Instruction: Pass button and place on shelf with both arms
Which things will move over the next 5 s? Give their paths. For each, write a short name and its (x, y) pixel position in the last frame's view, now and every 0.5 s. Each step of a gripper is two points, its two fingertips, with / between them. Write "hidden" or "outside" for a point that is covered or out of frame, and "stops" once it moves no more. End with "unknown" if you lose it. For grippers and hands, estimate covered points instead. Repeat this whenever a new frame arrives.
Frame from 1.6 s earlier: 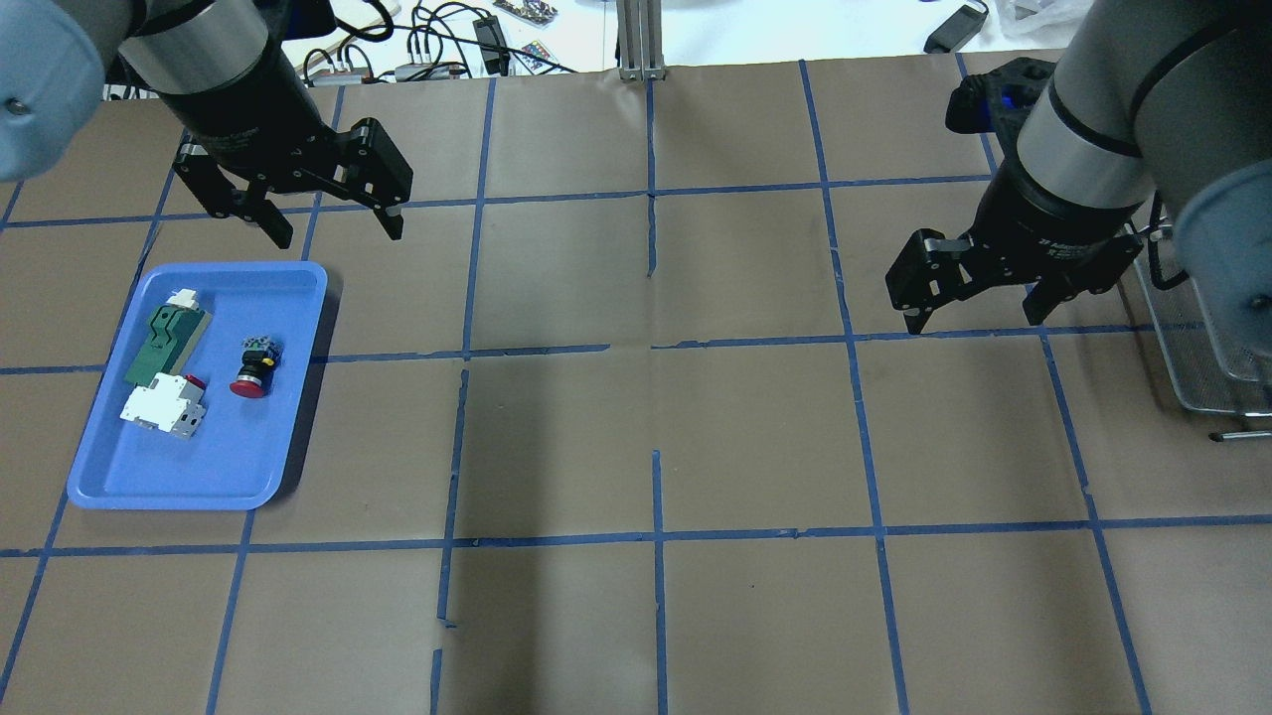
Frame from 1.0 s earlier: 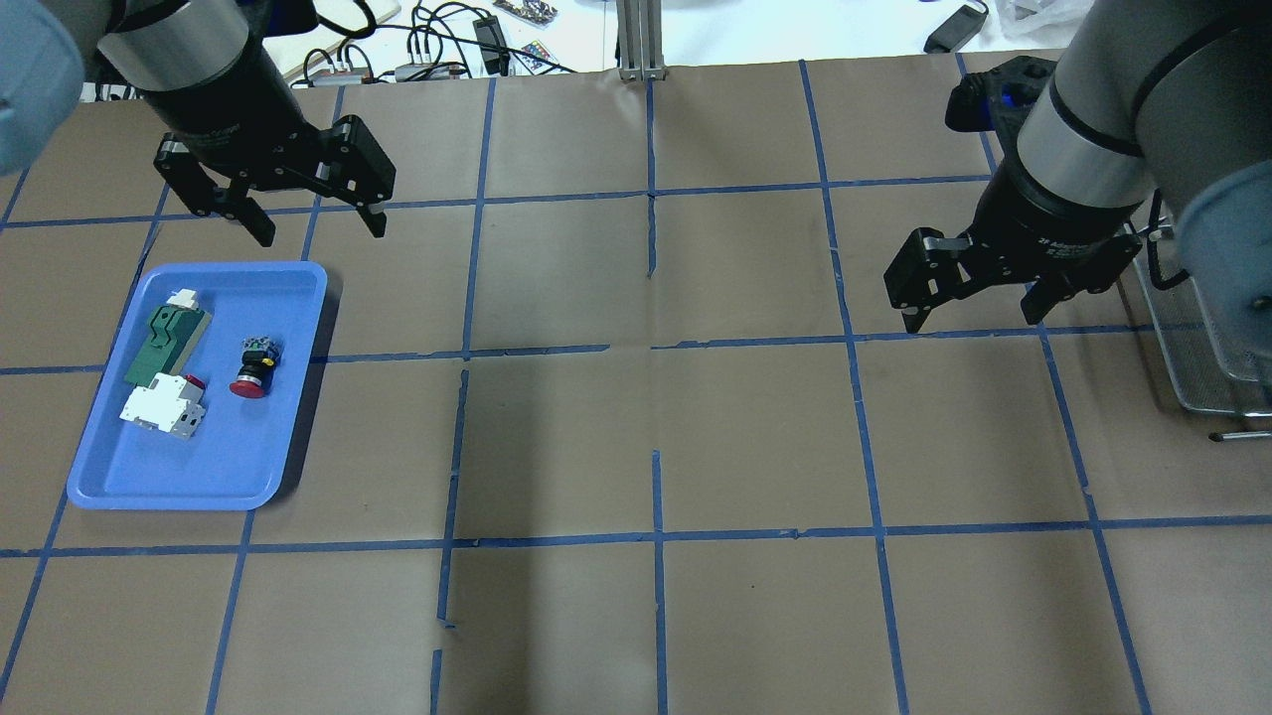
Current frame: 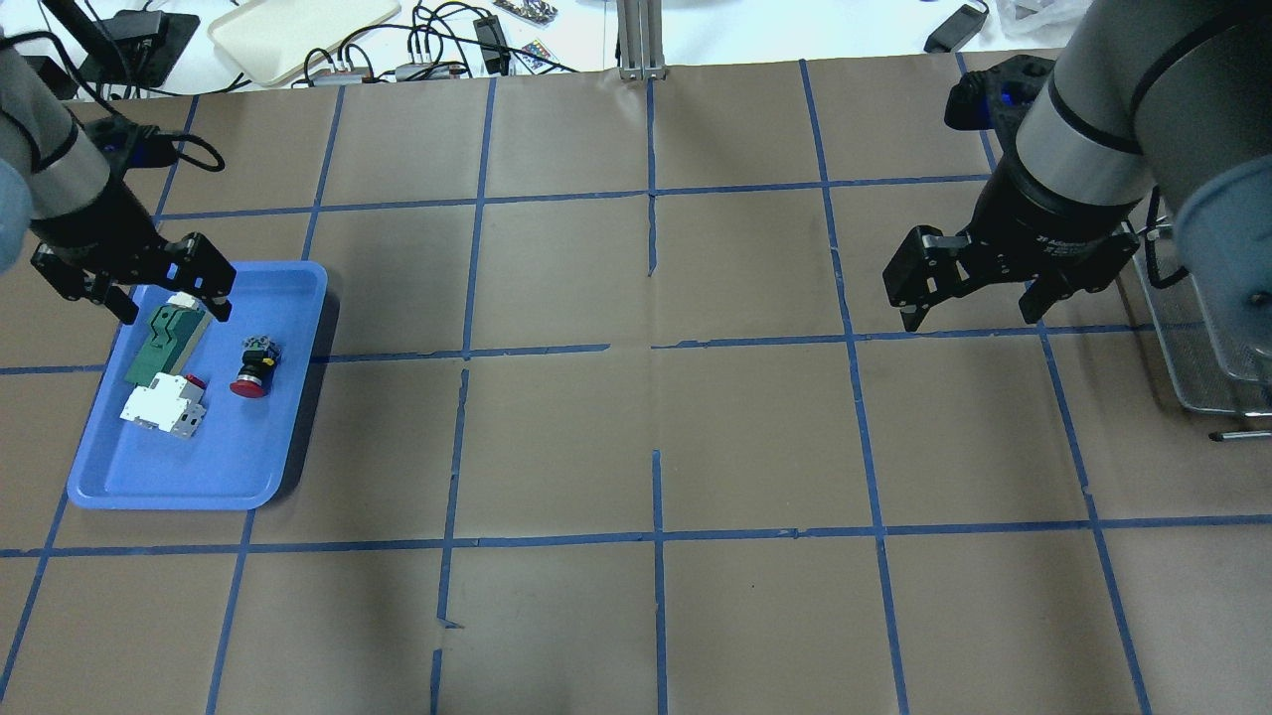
red-capped push button: (254, 367) (254, 367) (254, 367) (254, 367) (253, 360) (251, 350) (312, 310) (456, 287) (586, 253) (696, 221) (736, 205)
robot's left gripper: (144, 334)/(226, 334) (201, 355)/(271, 356) (218, 374)/(284, 376) (211, 391)/(267, 391) (225, 397)/(261, 397) (224, 383)/(252, 385) (280, 334)/(304, 345) (422, 299)/(439, 320) (545, 274)/(559, 298) (676, 224)/(689, 253) (743, 214)/(756, 247)
robot's right gripper: (912, 322)/(1022, 316) (914, 324)/(1024, 319) (910, 326)/(1019, 325) (915, 317)/(1023, 325) (945, 289)/(1053, 304) (932, 262)/(1035, 292) (886, 226)/(973, 281) (858, 156)/(920, 237) (882, 120)/(931, 207) (848, 122)/(886, 213) (843, 112)/(871, 202)

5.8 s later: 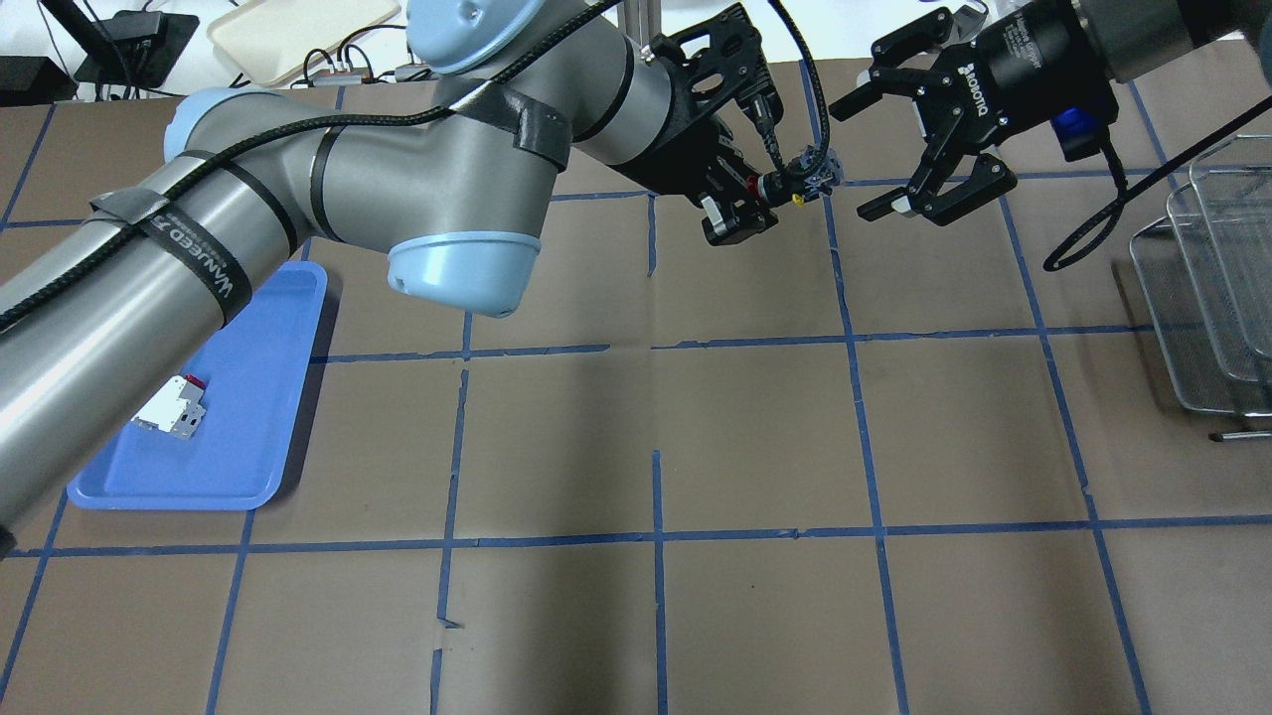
red-capped push button: (799, 181) (798, 179) (798, 178) (797, 177) (797, 177) (797, 175) (791, 172) (823, 172) (872, 173) (1032, 206) (1230, 222)
robot's left gripper: (755, 188)/(768, 223) (755, 187)/(768, 221) (755, 184)/(767, 219) (755, 184)/(767, 219) (754, 183)/(766, 218) (752, 184)/(765, 219) (746, 186)/(761, 225) (703, 156)/(734, 235) (574, 183)/(611, 255) (418, 188)/(467, 246) (379, 212)/(447, 250)
robot's right gripper: (835, 120)/(860, 213) (829, 121)/(854, 214) (817, 119)/(841, 210) (810, 114)/(832, 205) (804, 133)/(825, 216) (798, 165)/(808, 204) (797, 153)/(806, 192) (798, 151)/(807, 191) (851, 148)/(864, 188) (1023, 185)/(1056, 215) (1253, 205)/outside

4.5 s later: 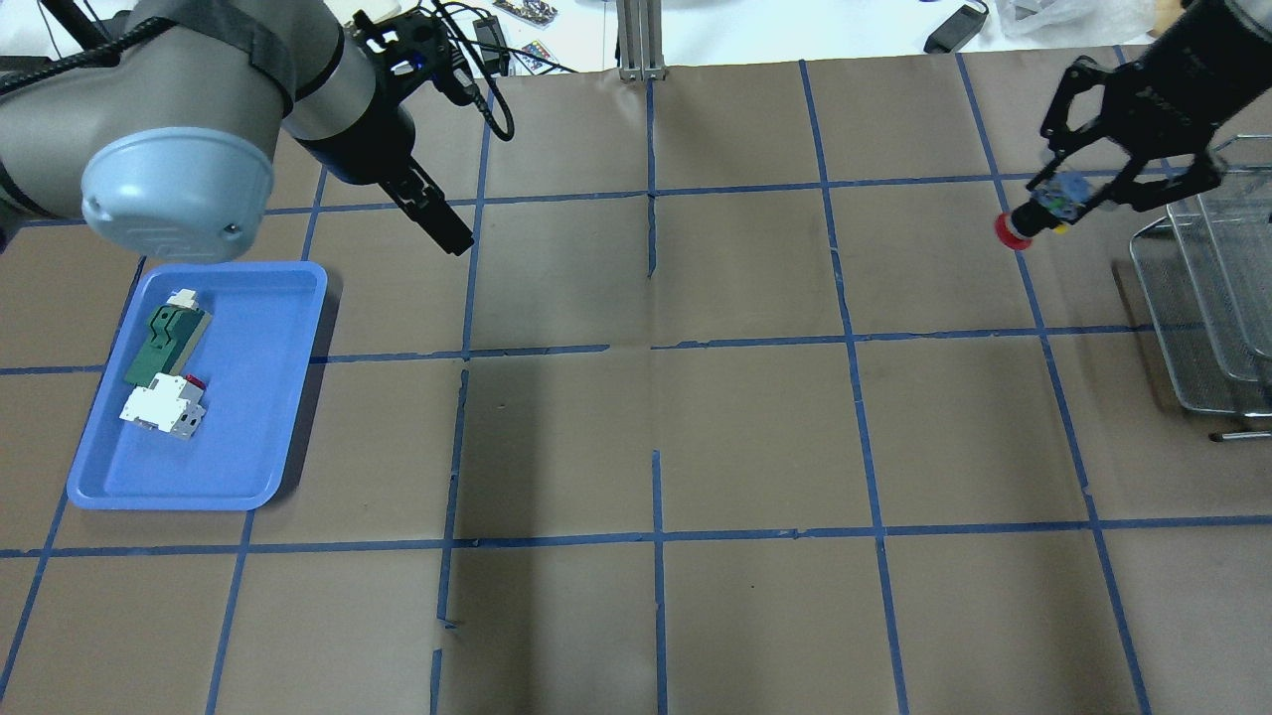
red-capped push button: (1045, 209) (1230, 222) hidden hidden (1270, 232) (1269, 237) (1268, 242) (1268, 242) (1268, 242) hidden hidden
robot's left gripper: (415, 189)/(465, 246) (377, 214)/(446, 251) (334, 226)/(414, 256) (297, 233)/(383, 258) (267, 244)/(361, 257) (268, 247)/(365, 250) (276, 254)/(374, 243) stops
robot's right gripper: (1040, 188)/(1075, 216) (1267, 204)/outside outside outside outside outside outside outside (1052, 222)/(1161, 214) (904, 285)/(1011, 268) (887, 301)/(995, 283)

